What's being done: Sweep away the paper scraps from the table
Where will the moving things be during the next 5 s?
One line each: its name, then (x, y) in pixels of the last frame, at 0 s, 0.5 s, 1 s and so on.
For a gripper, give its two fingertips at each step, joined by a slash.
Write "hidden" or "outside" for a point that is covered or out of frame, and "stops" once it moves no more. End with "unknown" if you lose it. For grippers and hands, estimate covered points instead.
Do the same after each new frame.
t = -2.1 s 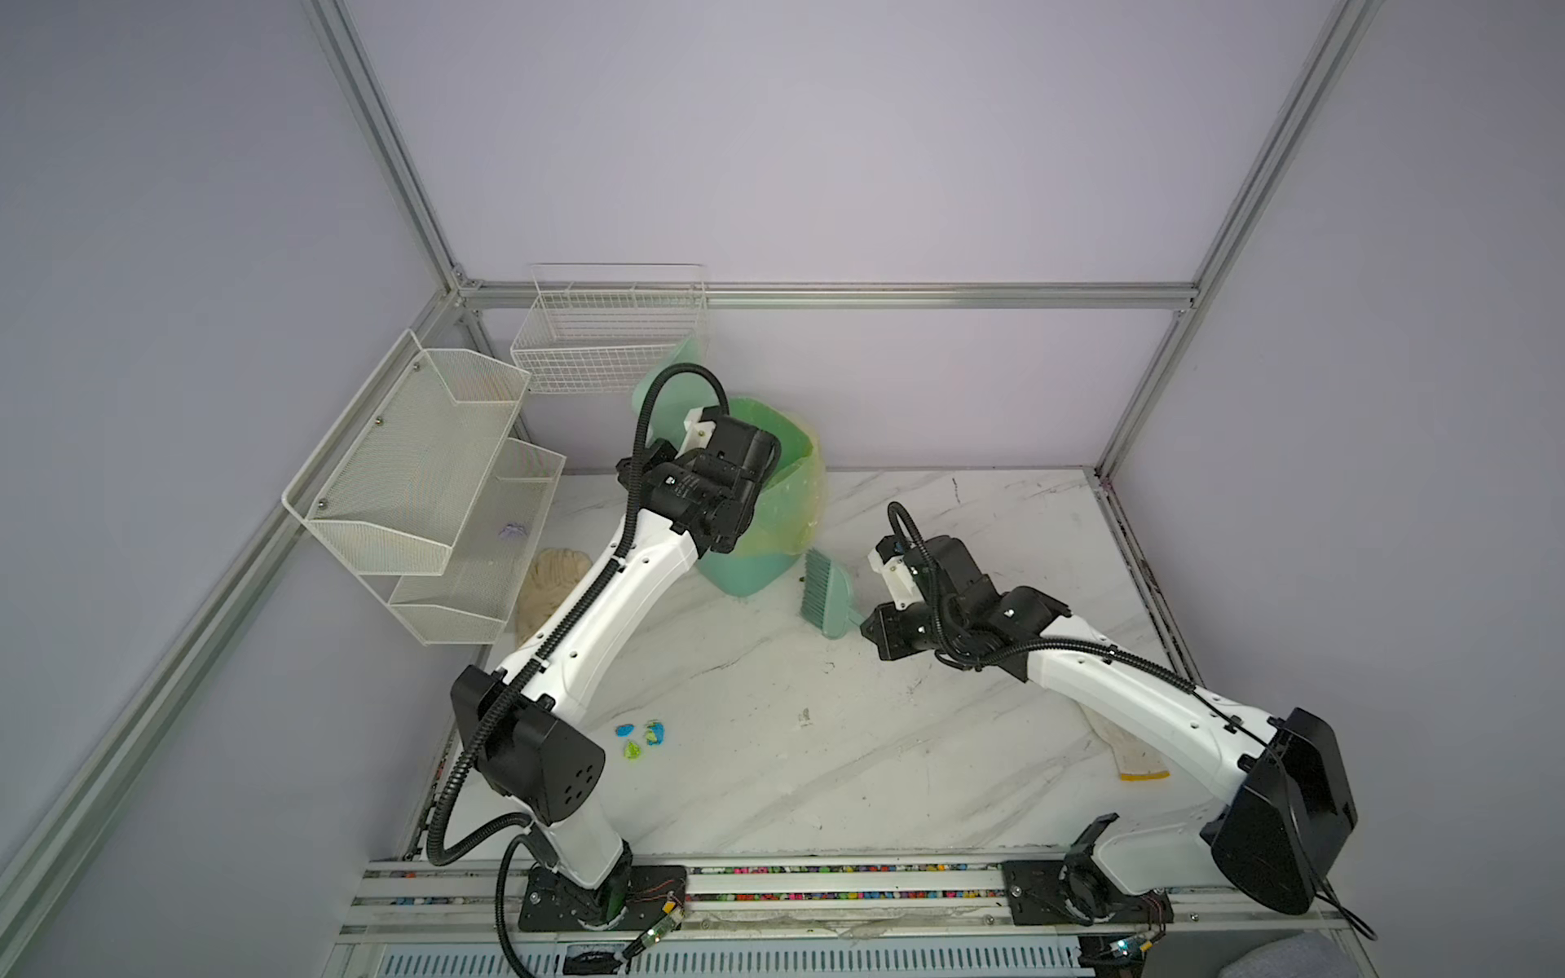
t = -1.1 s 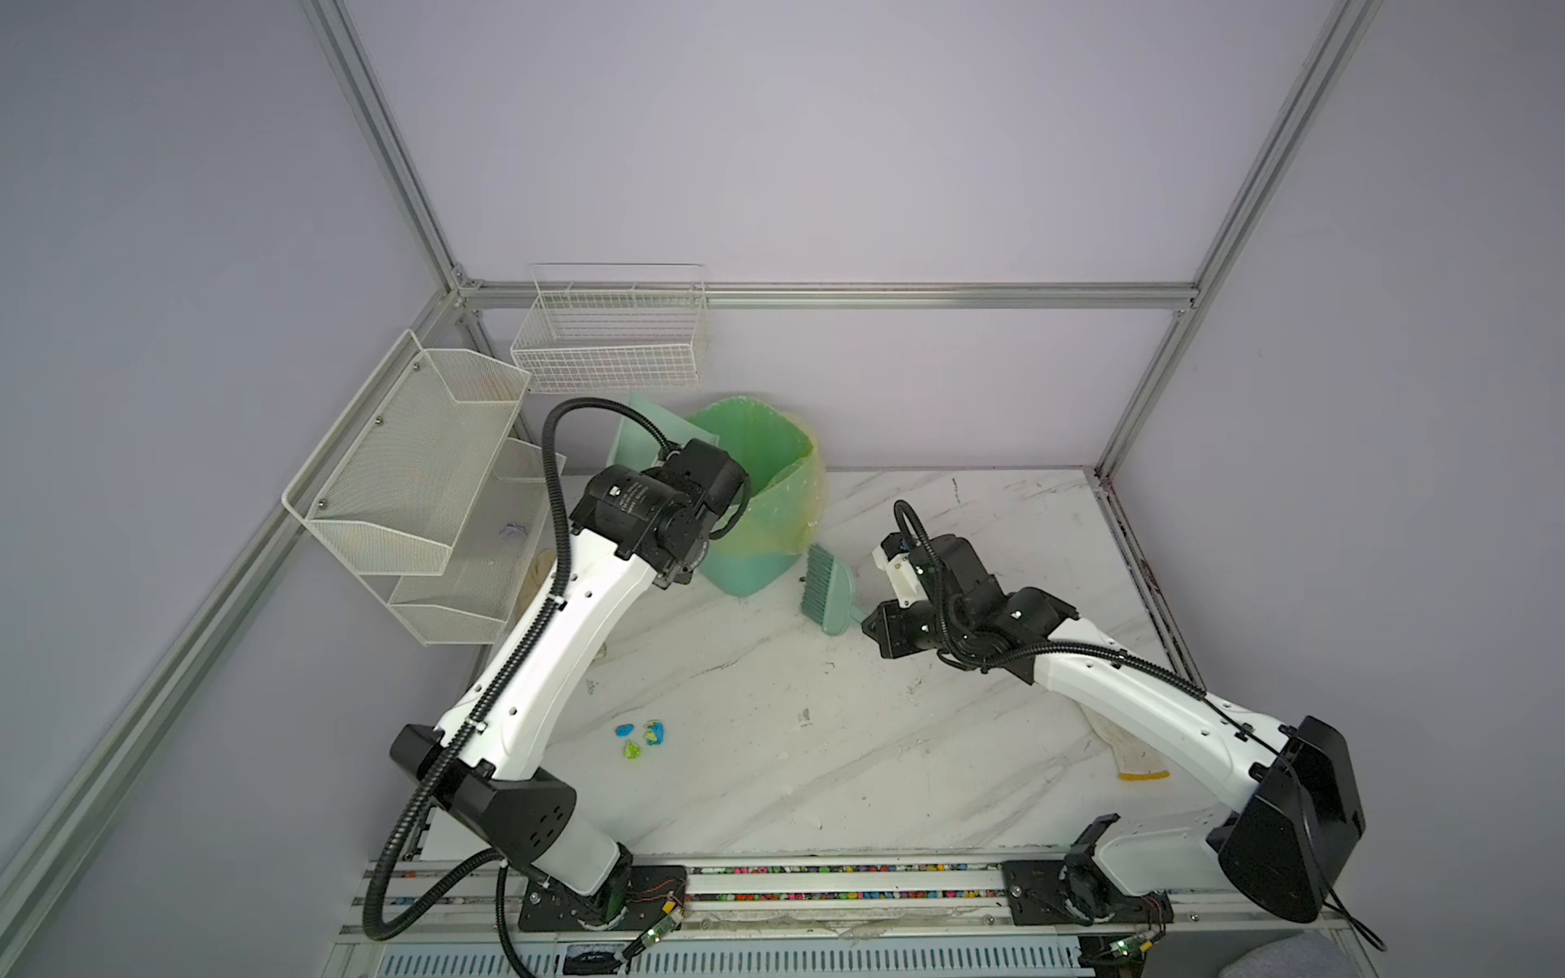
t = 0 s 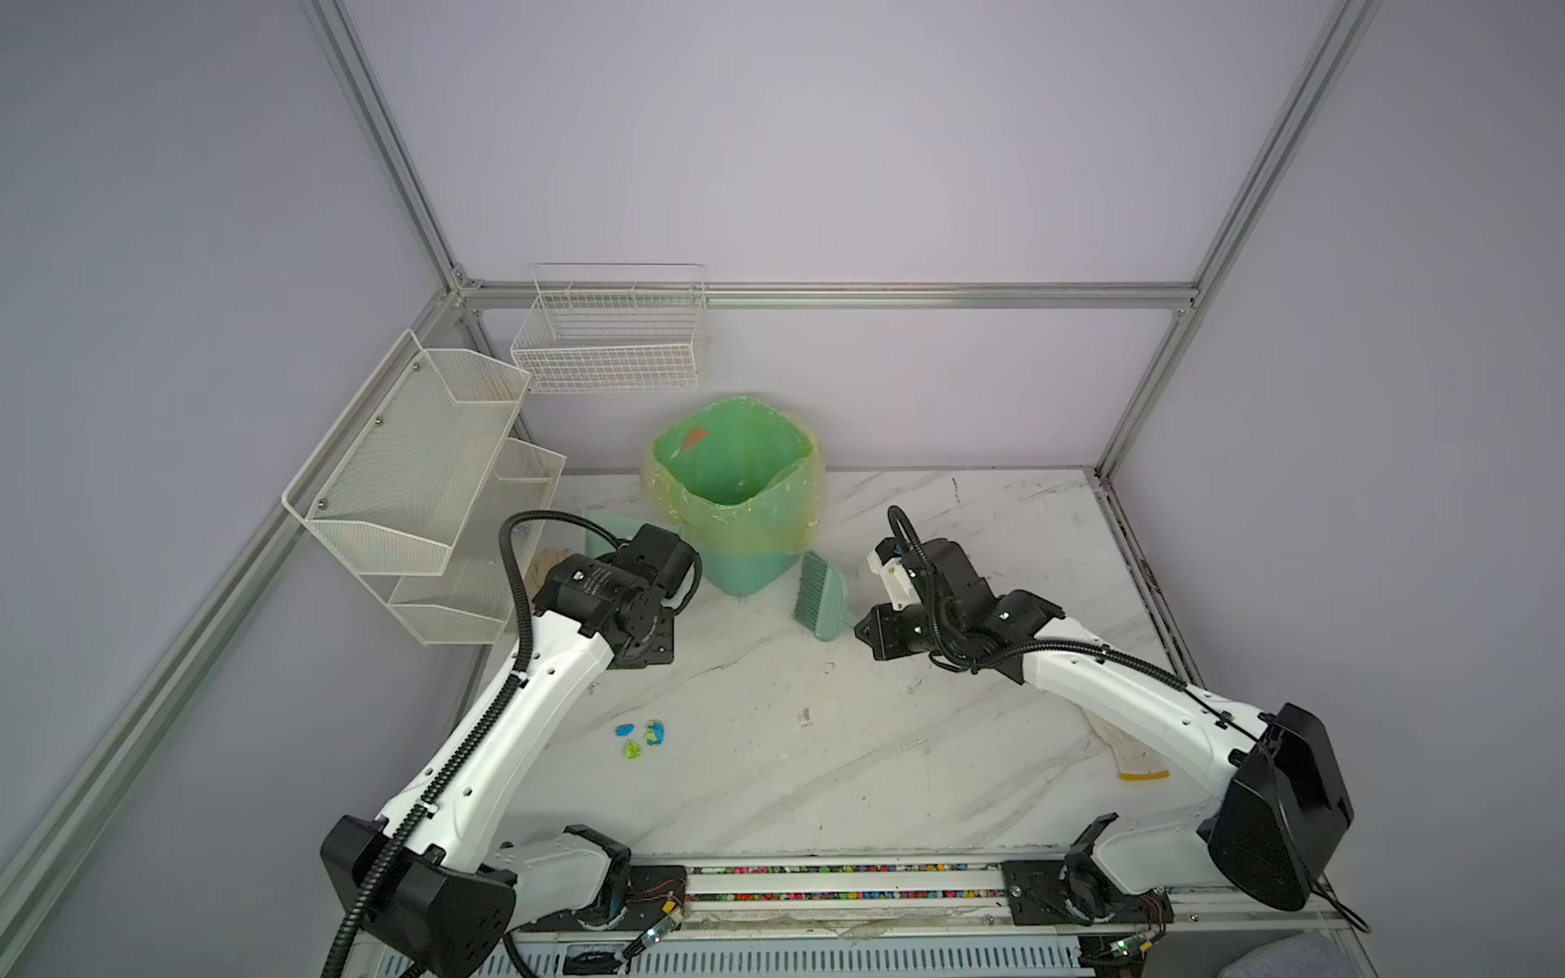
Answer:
green dustpan: (623, 555) (623, 560) (606, 563) (601, 569) (599, 575) (635, 588) (671, 601) (705, 614) (727, 633) (742, 652) (759, 676)
green hand brush: (826, 601) (812, 619) (760, 648) (691, 690) (633, 733) (698, 704) (763, 675) (808, 649) (817, 609) (843, 597) (864, 586)
small blue paper scrap: (623, 729) (623, 729) (623, 729) (623, 729) hidden hidden hidden hidden hidden hidden (797, 648)
lime green paper scrap: (631, 748) (631, 748) (631, 748) (631, 748) hidden hidden hidden hidden (802, 660) stops
blue and green paper scrap: (655, 731) (655, 731) (655, 731) (655, 731) hidden hidden hidden hidden (807, 677) stops
robot's left gripper: (628, 647)/(629, 647) (634, 649)/(636, 649) (622, 648)/(624, 647) (611, 653)/(613, 653) (604, 650)/(606, 649) (610, 650)/(611, 650) (645, 664)/(646, 663) (692, 683)/(693, 683) (706, 698)/(708, 698) (714, 711)/(716, 711) (729, 742)/(730, 742)
robot's right gripper: (857, 632)/(862, 631) (844, 647)/(849, 647) (801, 675)/(806, 675) (730, 710)/(735, 709) (677, 751)/(681, 749) (686, 754)/(691, 753) (776, 693)/(780, 694) (845, 677)/(850, 678) (851, 636)/(856, 637) (869, 619)/(875, 619) (889, 613)/(895, 612)

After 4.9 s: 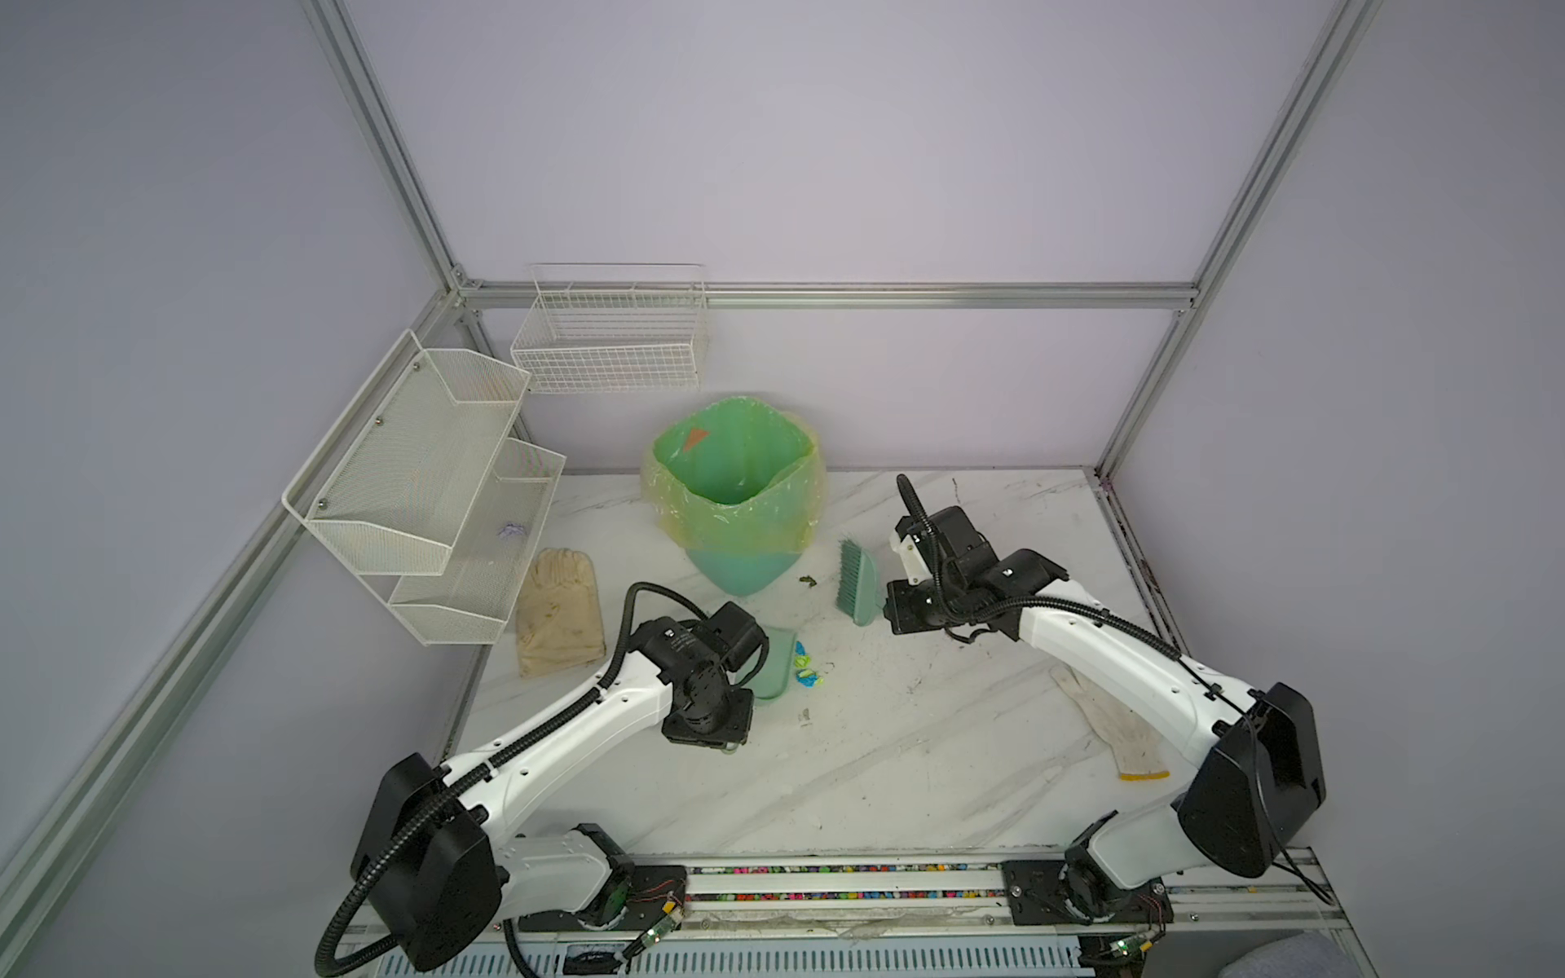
green dustpan: (753, 667) (782, 709) (795, 726) (798, 735) (800, 738) (794, 727) (790, 720) (788, 719) (785, 719) stops
green hand brush: (863, 587) (866, 584) (861, 575) (847, 578) (829, 588) (811, 601) (801, 635) (786, 655) (796, 638) (809, 639) (817, 636)
small blue paper scrap: (797, 648) (797, 648) (797, 648) (797, 648) (797, 648) (797, 648) hidden (807, 699) (807, 699) hidden hidden
lime green paper scrap: (802, 660) (802, 660) (802, 660) (802, 660) (802, 660) (802, 660) hidden (814, 709) (814, 707) (807, 707) (801, 708)
blue and green paper scrap: (807, 677) (807, 672) (809, 675) (809, 675) (809, 675) (809, 675) hidden (805, 729) stops
robot's left gripper: (724, 738)/(726, 738) (745, 780)/(746, 780) (758, 793)/(759, 794) (761, 806)/(762, 806) (765, 810)/(766, 810) (762, 797)/(763, 797) (763, 795)/(765, 795) (761, 795)/(763, 795) (760, 792)/(761, 793) (749, 788)/(750, 788) (747, 788)/(749, 788)
robot's right gripper: (886, 612)/(892, 612) (890, 610)/(896, 608) (885, 600)/(891, 598) (869, 610)/(874, 607) (859, 615)/(864, 612) (844, 624)/(849, 620) (833, 654)/(838, 650) (826, 691)/(831, 687) (833, 668)/(839, 665) (844, 657)/(849, 654) (840, 679)/(846, 676)

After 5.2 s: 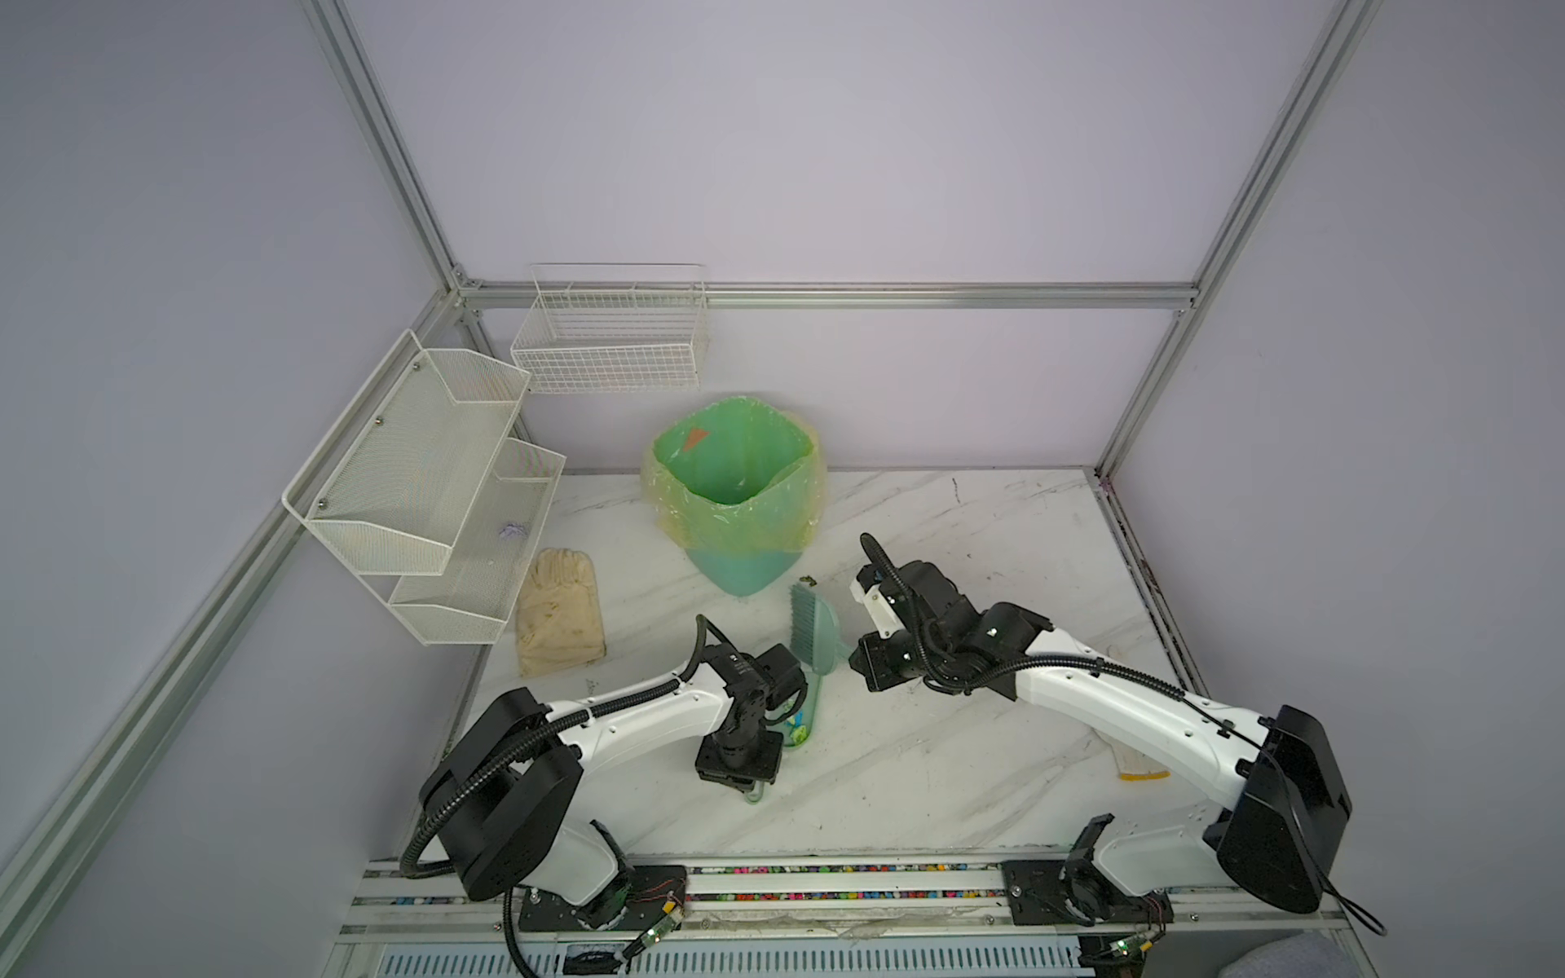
green dustpan: (775, 714) (770, 689) (743, 680) (668, 638) (619, 597) (597, 554) (588, 521) (582, 496) (593, 461) (677, 418) (699, 425)
green hand brush: (819, 633) (851, 589) (851, 589) (853, 592) (857, 592) stops
small blue paper scrap: hidden (790, 689) (763, 680) (692, 641) (645, 596) (626, 550) hidden hidden hidden hidden hidden
lime green paper scrap: (800, 709) (792, 697) (768, 685) (697, 643) (650, 598) (631, 554) (626, 522) (621, 499) (623, 469) hidden hidden
blue and green paper scrap: (797, 731) (792, 711) (763, 702) (695, 658) (648, 615) (632, 571) (626, 539) (619, 516) (619, 487) hidden hidden
robot's left gripper: (747, 788)/(748, 788) (746, 763)/(747, 763) (720, 753)/(721, 753) (656, 715)/(658, 715) (612, 682)/(613, 682) (599, 636)/(601, 636) (584, 602)/(586, 601) (580, 580)/(581, 580) (580, 540)/(582, 540) (641, 493)/(642, 493) (641, 482)/(642, 483)
robot's right gripper: (852, 662)/(858, 661) (874, 621)/(880, 620) (876, 620)/(882, 619) (878, 622)/(884, 621) (885, 624)/(891, 624) stops

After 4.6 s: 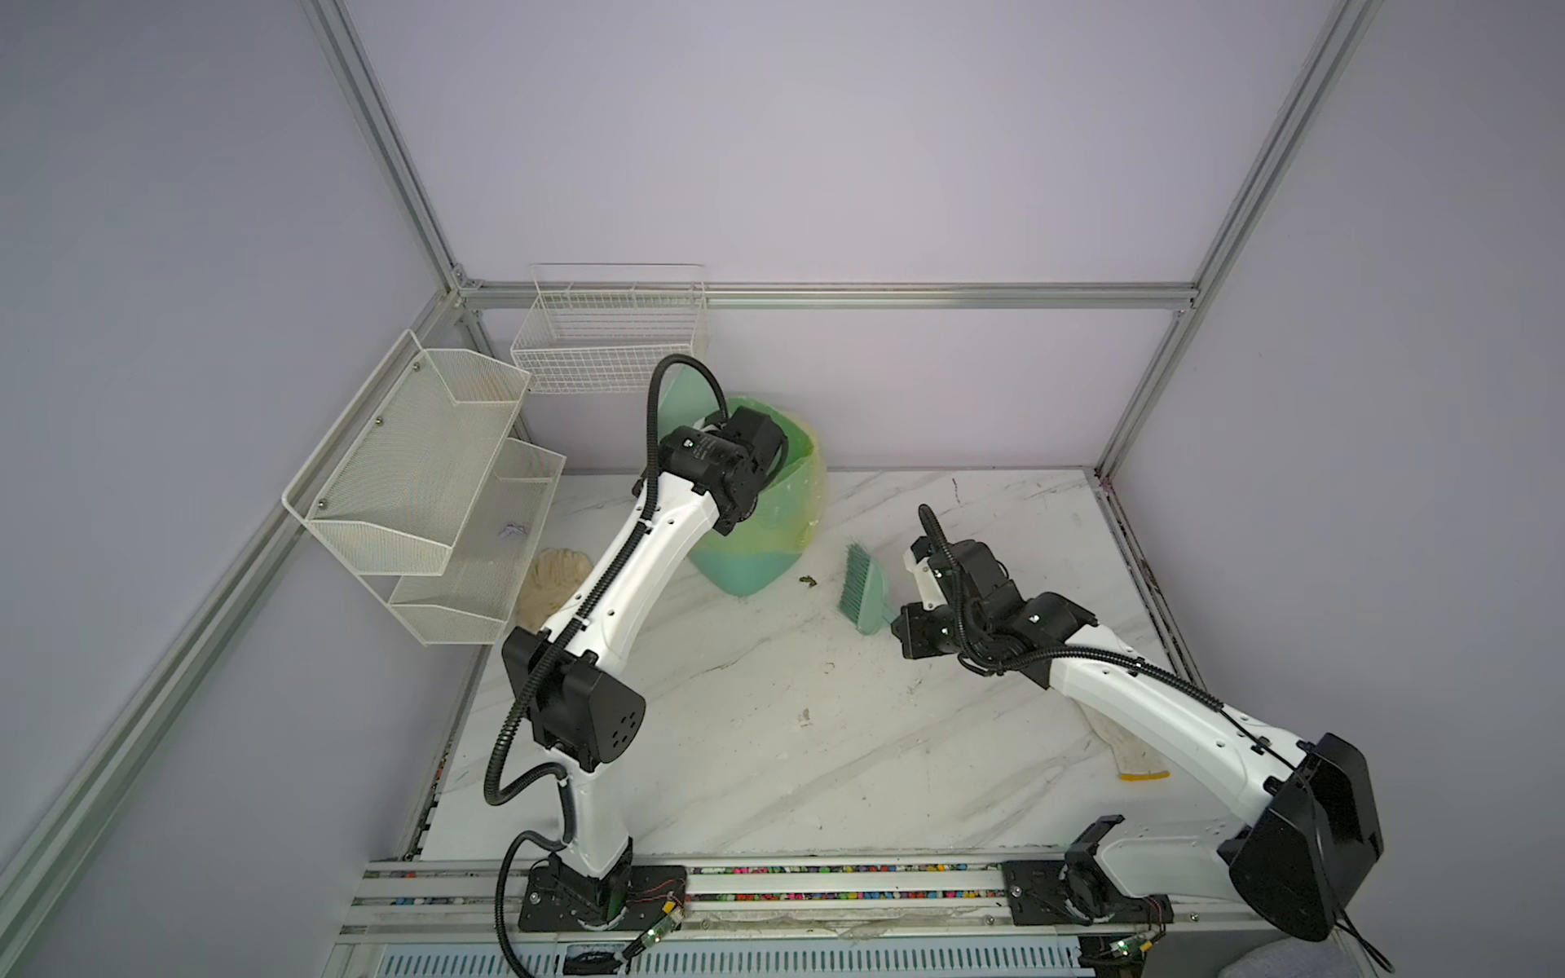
green dustpan: (694, 411) (700, 428) (704, 443) (705, 432) (710, 421) (774, 460) (833, 505) (879, 541) (906, 562) stops
green hand brush: (868, 594) (868, 593) (868, 592) (867, 586) (866, 579) (890, 565) (932, 545) (975, 526) (985, 503) (959, 517) (940, 532)
robot's left gripper: (647, 488)/(648, 489) (640, 477)/(640, 478) (660, 490)/(660, 491) (647, 490)/(648, 491) (667, 508)/(668, 509) (730, 548)/(731, 548) (793, 579)/(794, 580) (828, 595)/(829, 595) (861, 615)/(862, 616) (872, 603)/(874, 604) (876, 616)/(877, 616)
robot's right gripper: (894, 628)/(900, 627) (895, 626)/(901, 625) (894, 626)/(900, 625) (889, 623)/(894, 622) (891, 614)/(896, 614) (915, 598)/(921, 599) (939, 587)/(944, 589) (992, 563)/(997, 565) (1003, 544)/(1009, 546) (966, 565)/(970, 568) (951, 580)/(955, 582)

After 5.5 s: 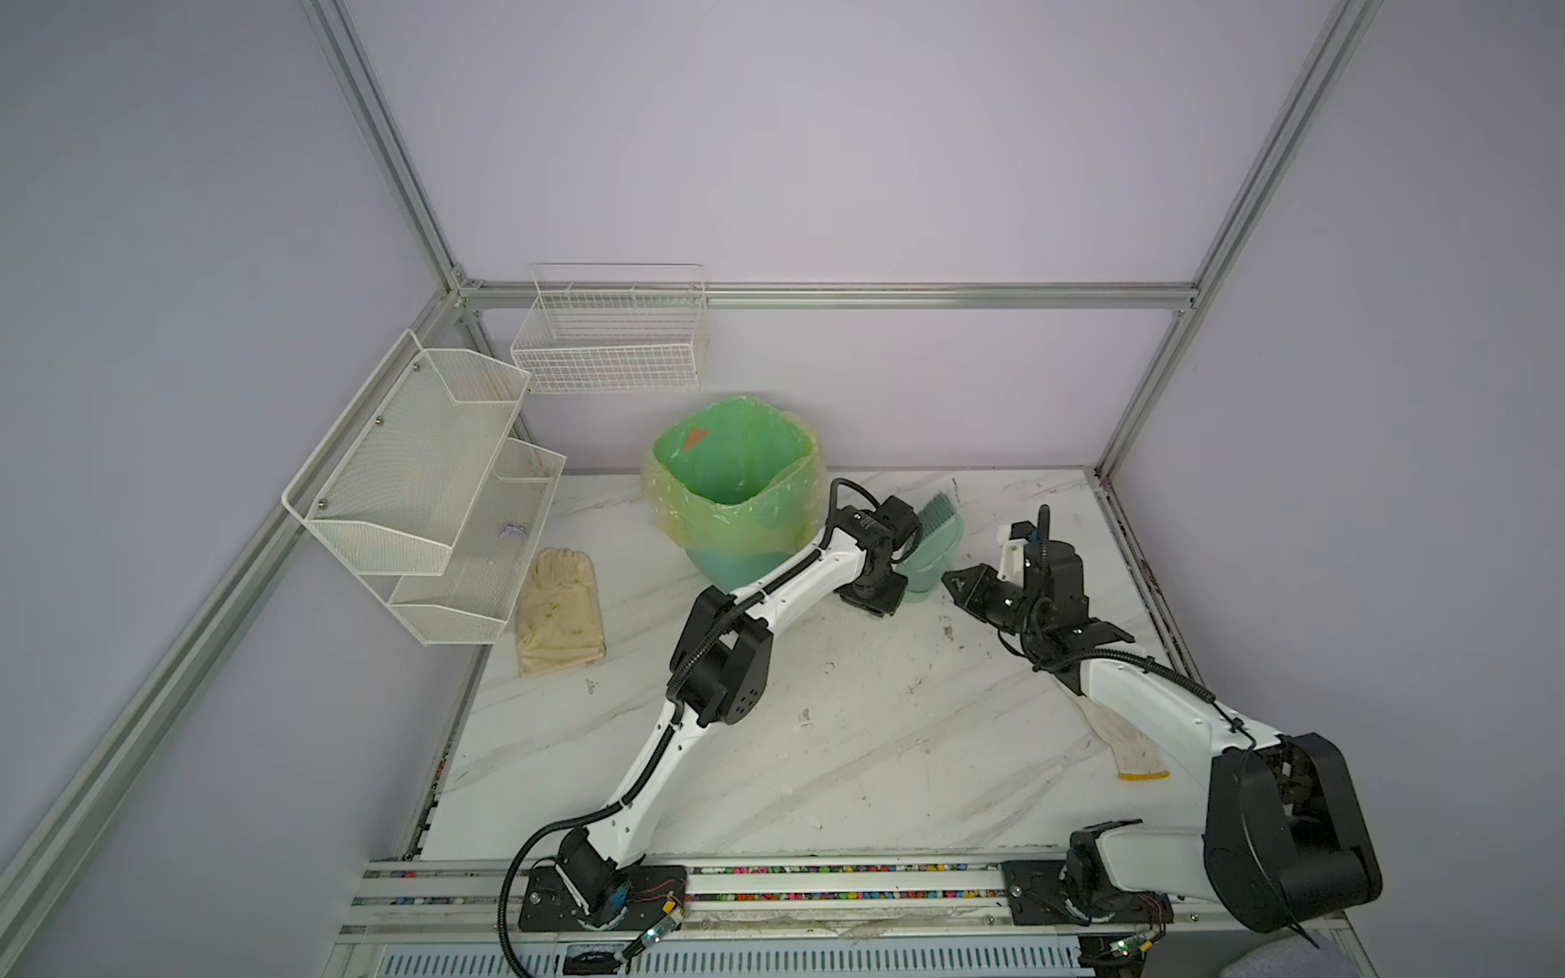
green hand brush: (932, 538) (917, 557) (909, 566) stops
robot's left gripper: (872, 604)/(883, 609) (863, 574)/(900, 589) (845, 577)/(901, 601) (839, 575)/(904, 597) (793, 595)/(859, 616) (705, 606)/(771, 620) (633, 625)/(698, 625) (592, 619)/(658, 605) (568, 626)/(631, 608) (583, 619)/(645, 609) (583, 619)/(644, 609)
robot's right gripper: (945, 577)/(948, 580) (930, 588)/(934, 591) (916, 592)/(919, 595) (926, 591)/(936, 601) (934, 576)/(961, 600) (960, 549)/(997, 577) (989, 533)/(1032, 561) (1011, 537)/(1060, 567) (1060, 552)/(1111, 592) (1081, 574)/(1125, 621) (1083, 564)/(1131, 608)

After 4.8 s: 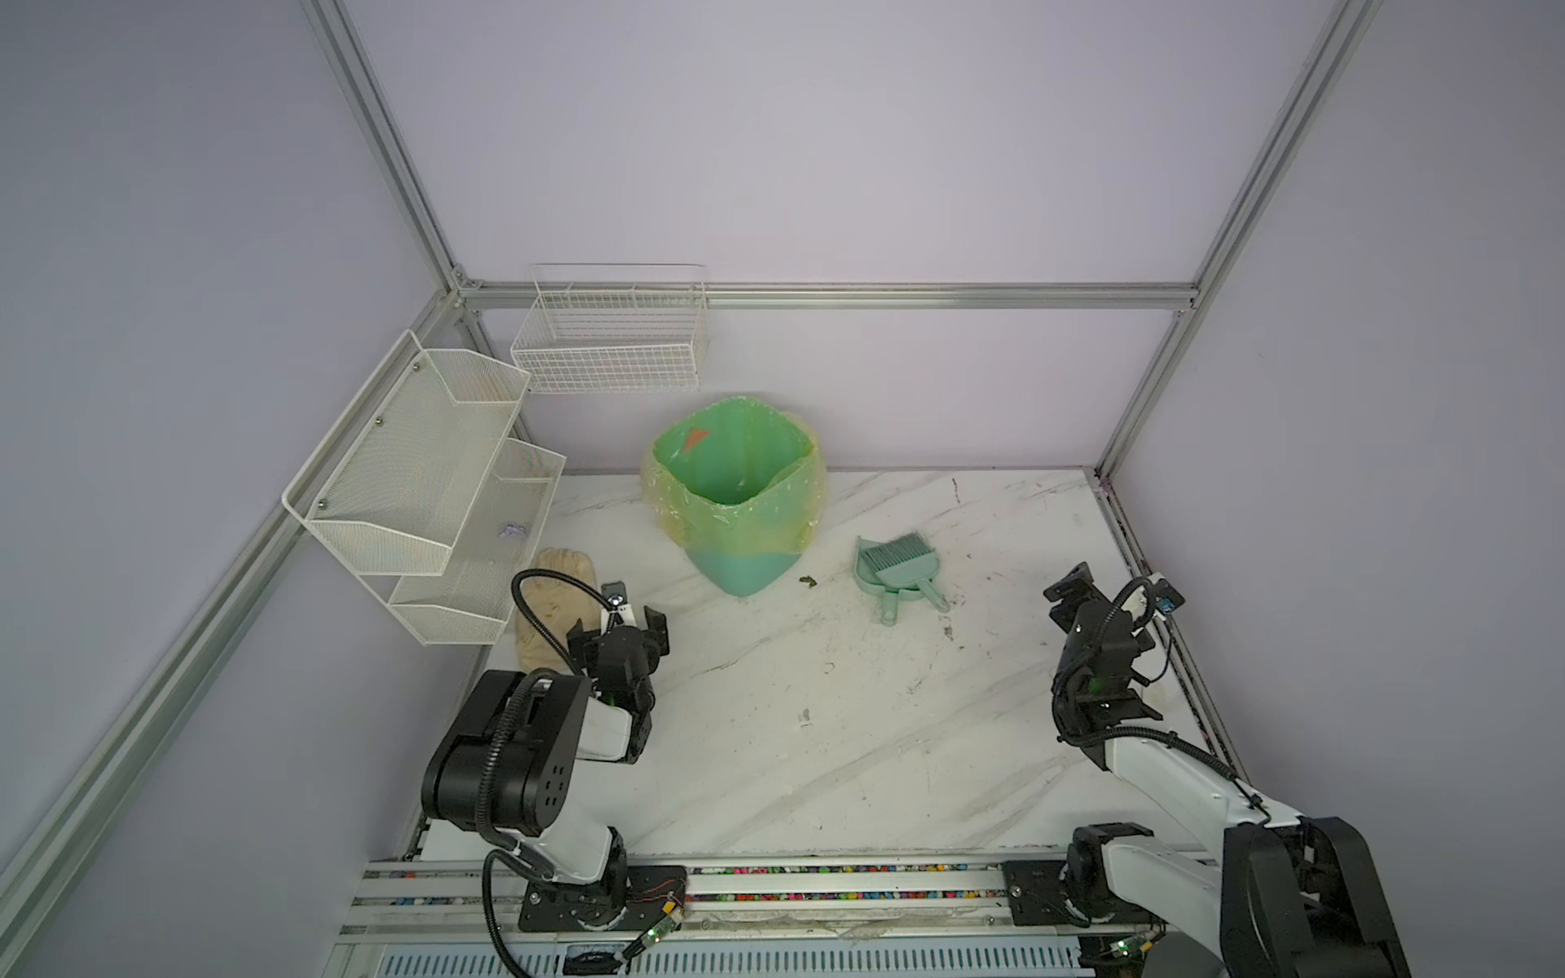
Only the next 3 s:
robot's right gripper: (1084, 565)/(1129, 611) (1077, 565)/(1128, 606) (1059, 562)/(1115, 595) (1024, 555)/(1083, 572) (1011, 569)/(1069, 582) (995, 555)/(1052, 562) (995, 556)/(1052, 562)

